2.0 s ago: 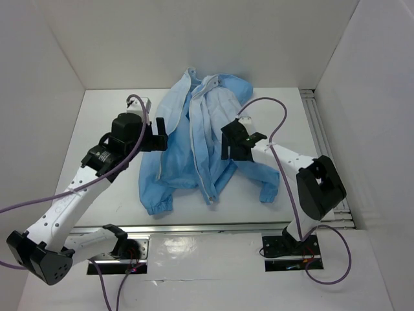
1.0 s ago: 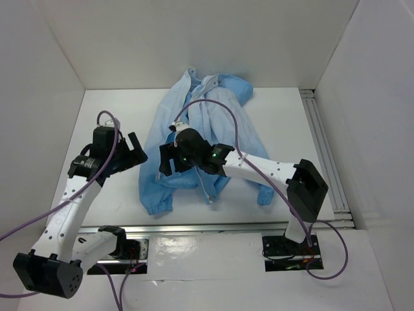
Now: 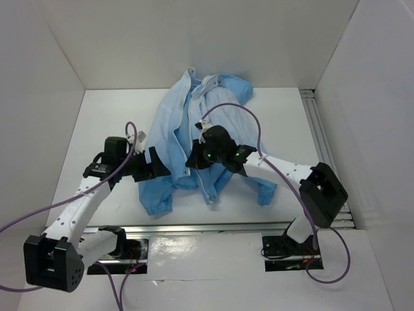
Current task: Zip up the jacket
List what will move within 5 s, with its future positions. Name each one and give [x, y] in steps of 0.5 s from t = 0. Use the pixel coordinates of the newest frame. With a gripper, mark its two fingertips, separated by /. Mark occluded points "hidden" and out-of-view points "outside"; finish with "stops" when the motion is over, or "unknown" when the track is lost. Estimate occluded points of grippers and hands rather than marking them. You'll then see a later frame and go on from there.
robot's left gripper: [155, 175]/[169, 172] [171, 180]/[183, 178] [176, 174]/[186, 173] [181, 173]/[185, 173] [183, 174]/[184, 173] [180, 171]/[180, 171] [176, 172]/[177, 172] stops
robot's right gripper: [186, 165]/[186, 165] [184, 166]/[184, 166] [184, 167]/[184, 167] [184, 167]/[184, 167] [184, 168]/[185, 167] [212, 161]/[215, 161] [214, 199]/[214, 199] [195, 201]/[195, 201] [189, 202]/[200, 198] [190, 197]/[196, 195] [192, 196]/[192, 196]

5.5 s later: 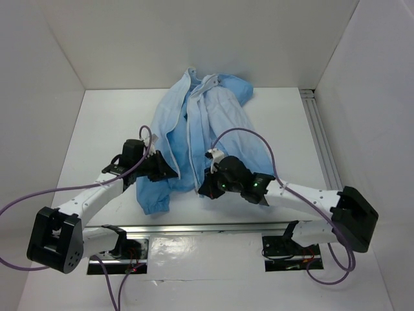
robot's left gripper: [176, 174]/[176, 174] [182, 175]/[182, 174] [189, 175]/[189, 174] [189, 177]/[189, 177] [188, 176]/[188, 176] [186, 171]/[187, 171] [186, 168]/[186, 168] [187, 171]/[187, 171] [187, 172]/[188, 172] [187, 176]/[187, 176] [182, 170]/[183, 170]
robot's right gripper: [199, 191]/[199, 191] [193, 185]/[193, 185] [193, 185]/[193, 185] [194, 177]/[194, 177] [196, 176]/[196, 176] [196, 176]/[196, 176] [194, 177]/[194, 177] [195, 177]/[195, 177] [196, 175]/[196, 175] [199, 171]/[199, 171] [210, 170]/[210, 170]

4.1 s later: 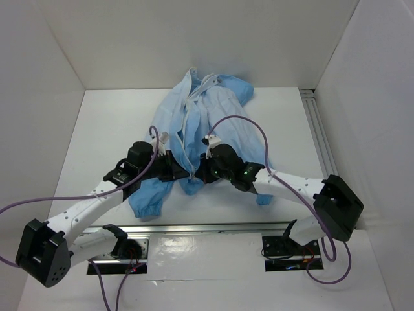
light blue jacket: [201, 142] [201, 142] [202, 141] [215, 135] [208, 141] [209, 142] stops
robot's left gripper: [188, 174]/[189, 173] [186, 174]/[186, 174] [180, 167]/[181, 167] [183, 152]/[183, 152] [180, 154]/[181, 154] [185, 162]/[186, 162] [188, 173]/[189, 173] [190, 170]/[190, 170] [192, 170]/[192, 171] stops
robot's right gripper: [197, 174]/[197, 174] [201, 170]/[201, 170] [224, 159]/[224, 159] [286, 112]/[286, 112] [215, 179]/[215, 179] [213, 178]/[213, 178] [213, 176]/[213, 176] [206, 177]/[206, 177] [202, 178]/[202, 178] [201, 176]/[201, 176] [201, 175]/[201, 175]

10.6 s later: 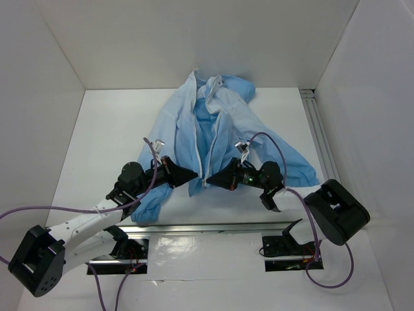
robot's right gripper: [206, 179]/[206, 179] [206, 178]/[206, 178] [205, 178]/[205, 178] [206, 178]/[206, 178] [206, 177]/[206, 177] [206, 176]/[206, 176] [204, 172]/[204, 172] stops

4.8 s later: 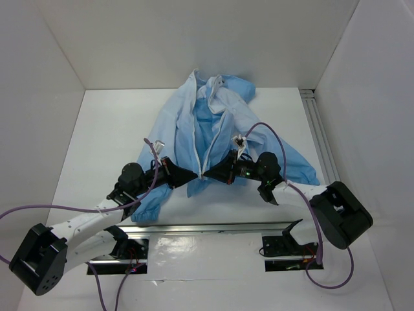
robot's left gripper: [197, 174]/[197, 174] [197, 174]/[197, 174] [195, 174]/[196, 174] [196, 175]/[196, 175] [198, 174]/[198, 175] [200, 177]/[200, 177] [200, 178]/[200, 178] [196, 189]/[196, 189] [194, 193]/[194, 193] stops
robot's right gripper: [204, 172]/[204, 172] [204, 171]/[204, 171] [204, 170]/[204, 170] [204, 170]/[204, 170] [205, 169]/[205, 169] [208, 172]/[208, 172] [209, 172]/[209, 172] [215, 168]/[219, 164] [199, 197]/[204, 187] [200, 200]/[206, 189] [197, 202]/[202, 190]

